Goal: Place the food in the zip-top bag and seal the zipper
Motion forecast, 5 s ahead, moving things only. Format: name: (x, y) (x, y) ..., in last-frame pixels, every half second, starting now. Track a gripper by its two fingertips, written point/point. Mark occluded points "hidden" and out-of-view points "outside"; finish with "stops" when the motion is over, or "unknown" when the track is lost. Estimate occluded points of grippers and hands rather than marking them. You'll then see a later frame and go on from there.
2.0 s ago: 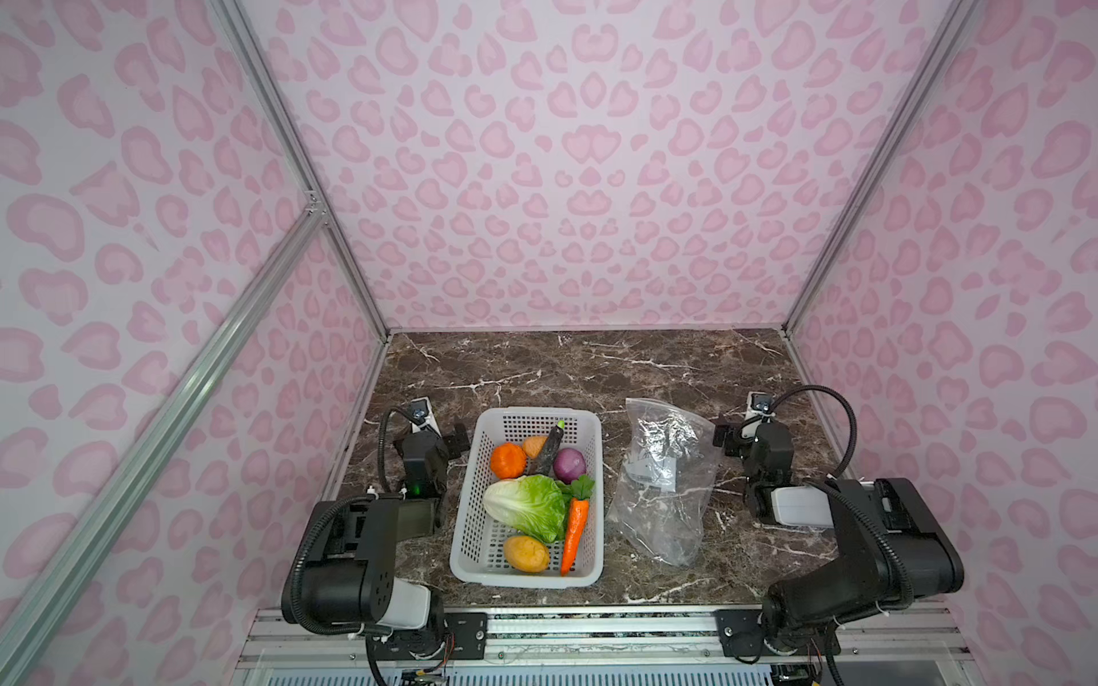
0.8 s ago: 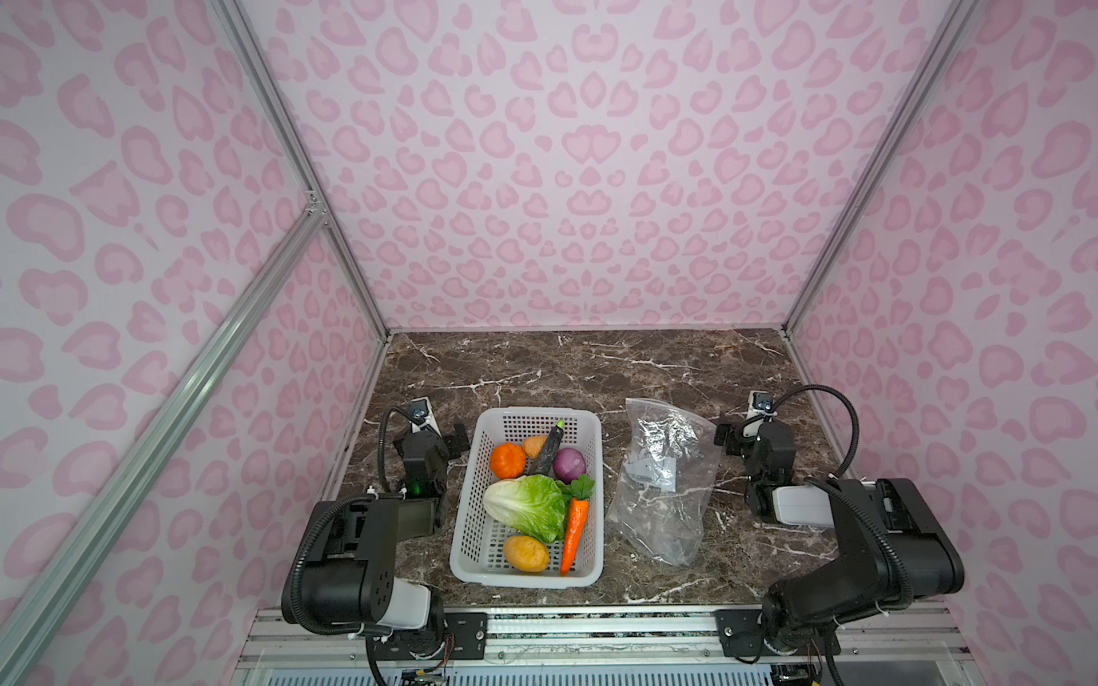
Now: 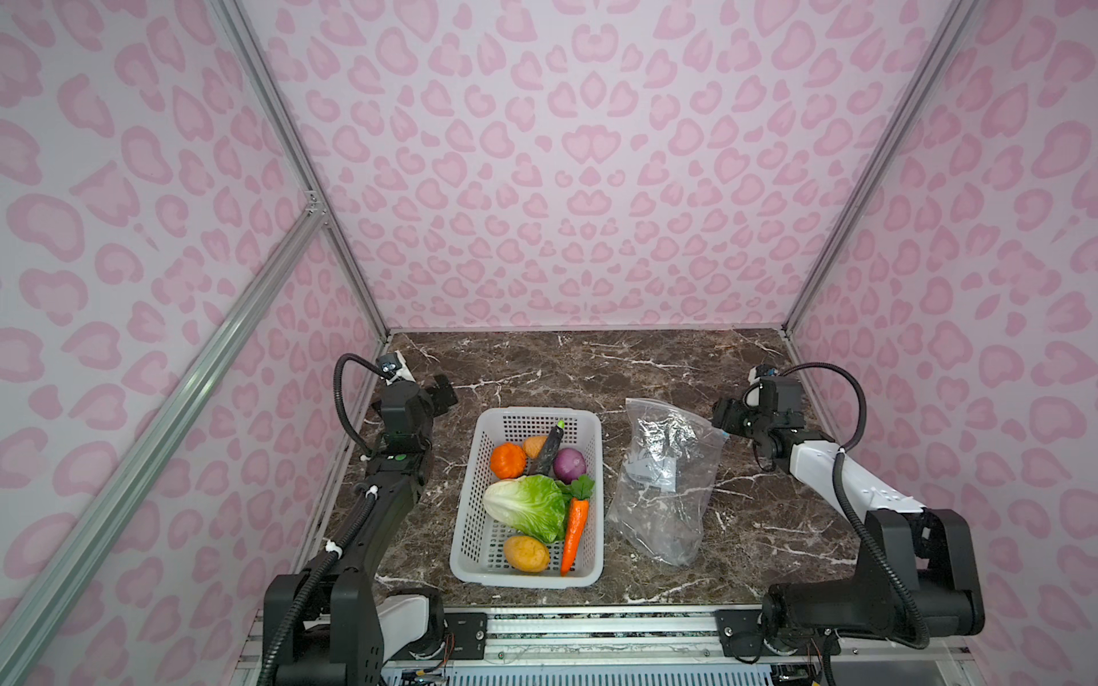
clear zip-top bag: (666, 480) (664, 480) (674, 448) (684, 415) (673, 439) (674, 442) (671, 447) (663, 422) (648, 379) (650, 398) (652, 412)
robot's left gripper: (398, 388)/(441, 372) (465, 378)/(503, 360) (512, 368)/(547, 356) (583, 362)/(608, 344) (623, 379)/(640, 349) (634, 402)/(644, 368) (641, 387)/(644, 378) (645, 359)/(645, 359) (649, 334)/(649, 334) (637, 381)/(637, 381) (646, 381)/(646, 381)
robot's right gripper: (714, 407)/(749, 416) (689, 448)/(724, 462) (703, 444)/(704, 445) (710, 366)/(710, 366) (685, 390)/(686, 390) (683, 393)/(684, 393) (674, 395)/(675, 395) (669, 382)/(699, 373) (693, 324)/(734, 324) (667, 340)/(697, 350) (663, 362)/(695, 367)

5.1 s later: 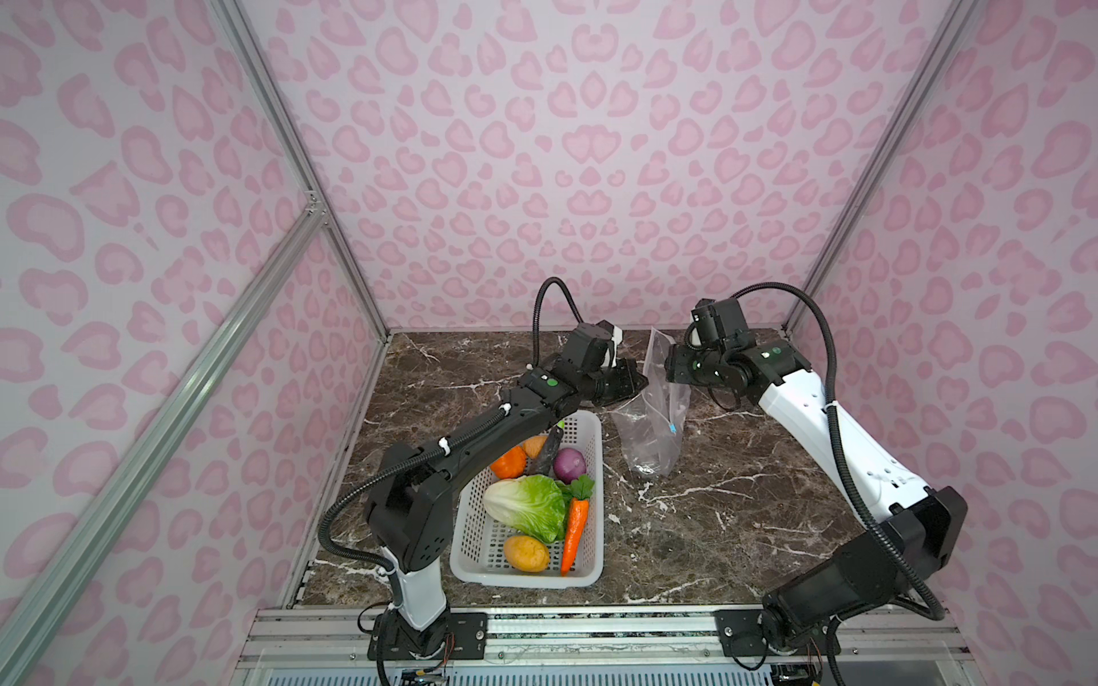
clear zip-top bag: (652, 412) (656, 415) (701, 388) (687, 416) (670, 417) (669, 414) (670, 420) (676, 429) (678, 427) (674, 417) (662, 413)
dark eggplant: (546, 453) (546, 453) (546, 453) (546, 453) (546, 453) (546, 453) (546, 453) (546, 453) (545, 452) (552, 432) (580, 396)
robot's left gripper: (648, 382)/(648, 382) (644, 387)/(644, 387) (658, 378)/(658, 378) (626, 414)/(626, 414) (593, 404)/(621, 400) (533, 416)/(567, 421) (540, 426)/(566, 432) (547, 433)/(561, 437) (550, 431)/(557, 433) (548, 406)/(556, 408) (581, 363)/(589, 364)
robot's right gripper: (666, 364)/(696, 367) (692, 376)/(697, 375) (737, 343)/(739, 343) (675, 387)/(677, 387) (659, 396)/(660, 396) (649, 379)/(650, 379) (652, 402)/(652, 402) (656, 408)/(657, 408) (660, 405)/(661, 406) (660, 396)/(661, 396) (651, 381)/(652, 381)

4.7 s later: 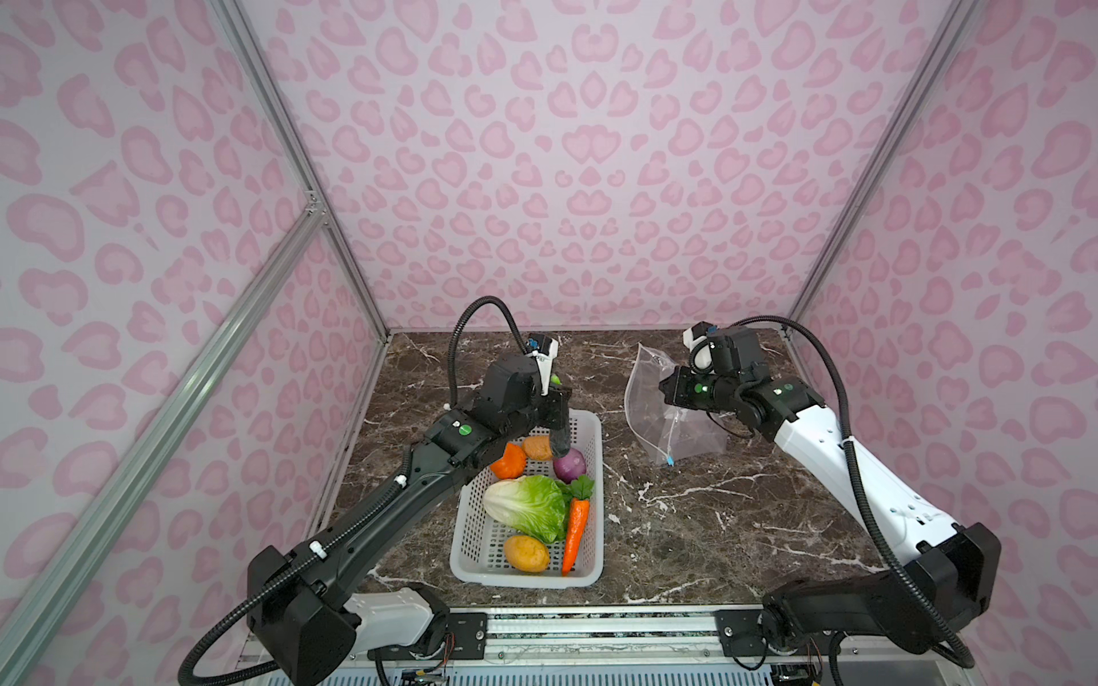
clear zip-top bag: (671, 412) (654, 413) (649, 406) (664, 410) (662, 423) (665, 425) (675, 421) (684, 422) (689, 425) stops
dark eggplant: (558, 418) (600, 376) (625, 396) (635, 405) (632, 419) (642, 424) (661, 427) (675, 431) (678, 434) stops
robot's left gripper: (562, 390)/(570, 391) (596, 344)/(603, 345) (624, 366)/(632, 366) (633, 373)/(641, 374) (624, 402)/(632, 403) (614, 398)/(647, 403) (589, 407)/(627, 418) (575, 489)/(600, 500) (565, 504)/(584, 510) (561, 510)/(581, 516) (563, 513)/(579, 519)
robot's right gripper: (659, 386)/(660, 386) (646, 387)/(646, 387) (651, 381)/(651, 381) (672, 378)/(673, 378) (650, 402)/(650, 402) (650, 398)/(652, 398) (675, 393)/(676, 393) (689, 400)/(690, 400) stops

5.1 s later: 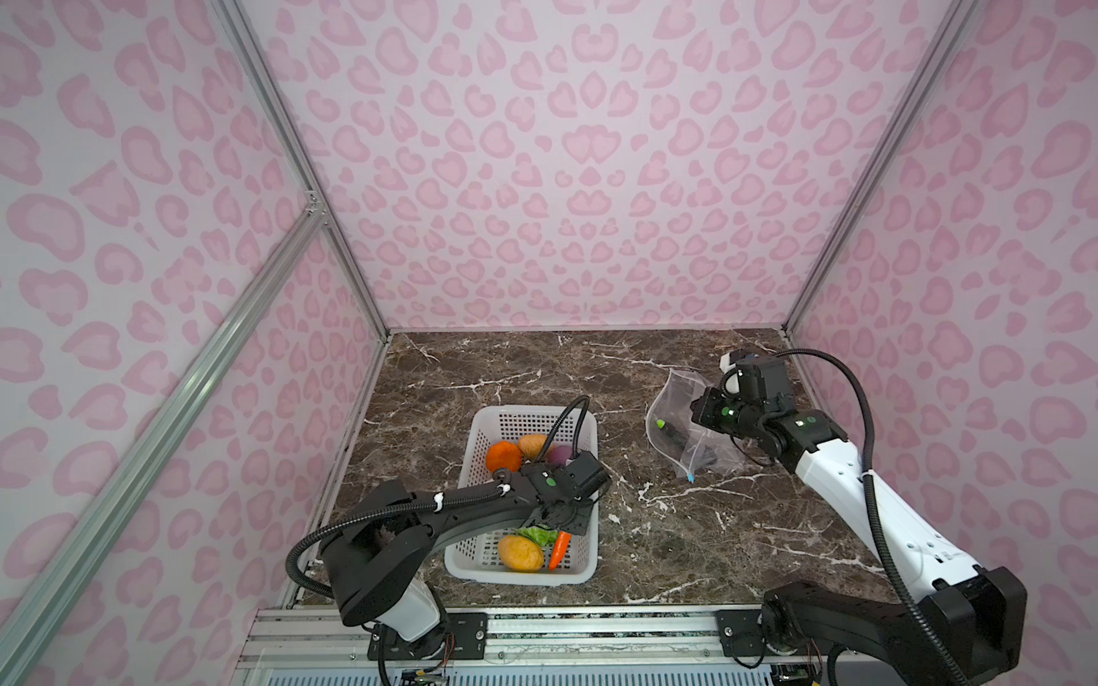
clear zip-top bag: (693, 427) (693, 427) (693, 427) (693, 427) (693, 427) (669, 418) (661, 417) (667, 421) (665, 424) stops
dark eggplant: (683, 437) (683, 437) (683, 439) (683, 439) (683, 439) (666, 438) (657, 439) (658, 443) (656, 446) stops
orange carrot: (568, 520) (571, 506) (564, 472) (571, 461) (582, 430) (630, 395) (644, 392) (641, 406) (643, 415) stops
robot's left gripper: (566, 514)/(577, 518) (570, 496)/(582, 499) (561, 460)/(573, 461) (566, 455)/(578, 457) (575, 421)/(588, 421) (624, 382)/(637, 383) (640, 380)/(653, 382) (637, 403)/(650, 406) (629, 418)/(655, 423) (589, 419)/(628, 422) (600, 429)/(618, 429)
robot's right gripper: (692, 405)/(693, 405) (692, 405)/(693, 405) (690, 405)/(691, 405) (689, 404)/(690, 404) (688, 403)/(689, 403) (664, 391)/(665, 391) (664, 391)/(664, 391) (664, 390)/(664, 390) (654, 396)/(654, 396) stops

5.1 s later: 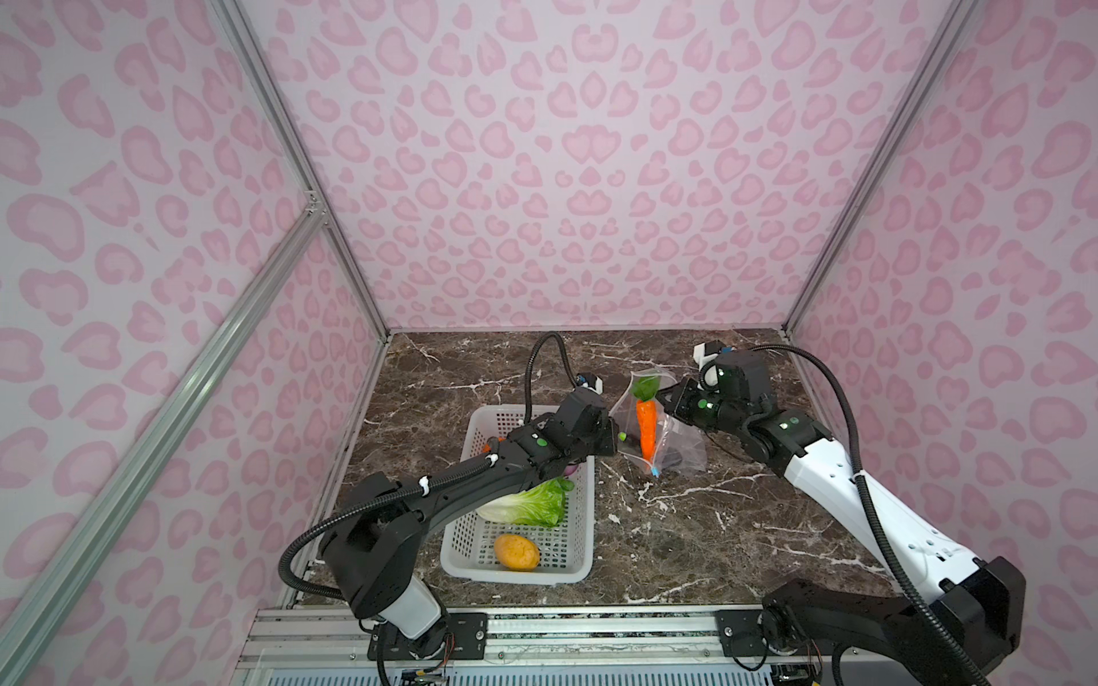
clear zip-top bag: (659, 425) (656, 418) (663, 400) (679, 401) (689, 423) (680, 428) stops
dark eggplant: (648, 446) (643, 431) (641, 409) (670, 421) (705, 456) (698, 469) stops
orange carrot: (647, 422) (652, 414) (665, 409) (682, 415) (712, 444) (698, 447) stops
robot's left gripper: (606, 428)/(618, 428) (620, 408)/(620, 408) (623, 389)/(623, 389) (639, 385)/(639, 385) (641, 422)/(641, 422) (640, 417)/(640, 417) (633, 421)/(636, 421) (587, 411)/(618, 410) (536, 425)/(565, 423) (548, 440)/(574, 441) (544, 450)/(576, 455)
robot's right gripper: (657, 394)/(657, 395) (681, 395)/(682, 395) (710, 384)/(711, 384) (728, 355)/(729, 355) (706, 386)/(707, 387) (692, 395)/(704, 397) (696, 399)/(696, 399) stops

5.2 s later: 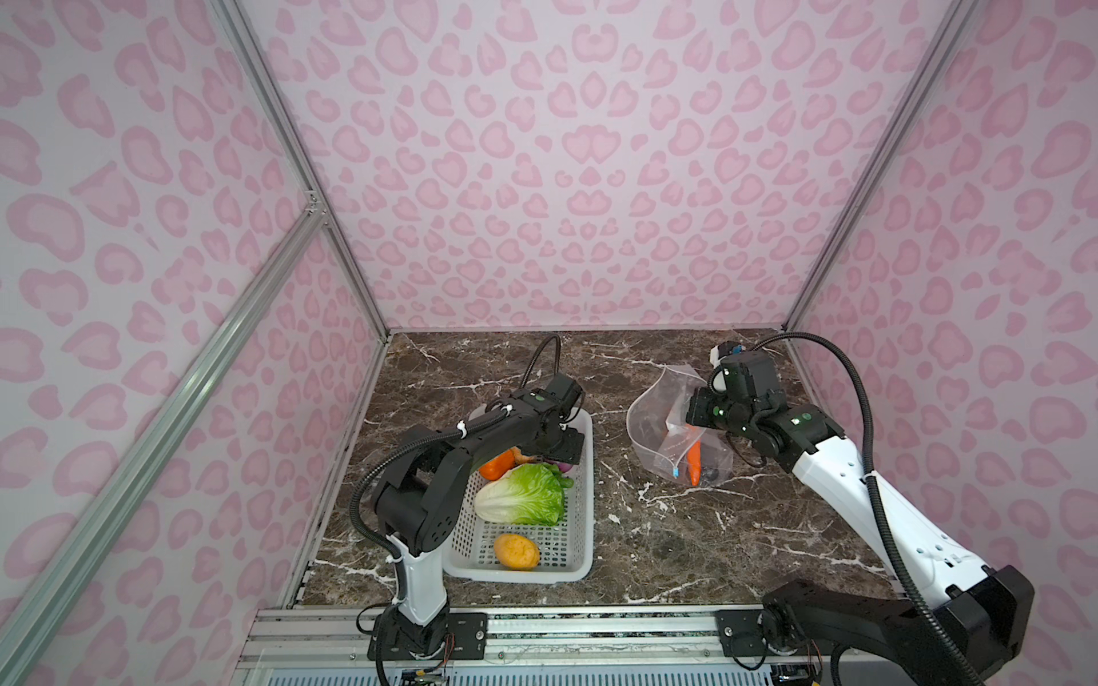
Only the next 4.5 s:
purple onion: (559, 458) (557, 457) (555, 457) (555, 457) (556, 456) hidden hidden hidden hidden (583, 405)
robot's left gripper: (542, 451)/(575, 457) (541, 446)/(576, 454) (543, 446)/(571, 453) (541, 436)/(572, 441) (536, 453)/(569, 459) (539, 452)/(572, 457) (540, 449)/(572, 453) (540, 446)/(569, 450) (539, 430)/(571, 433) (568, 408)/(598, 409)

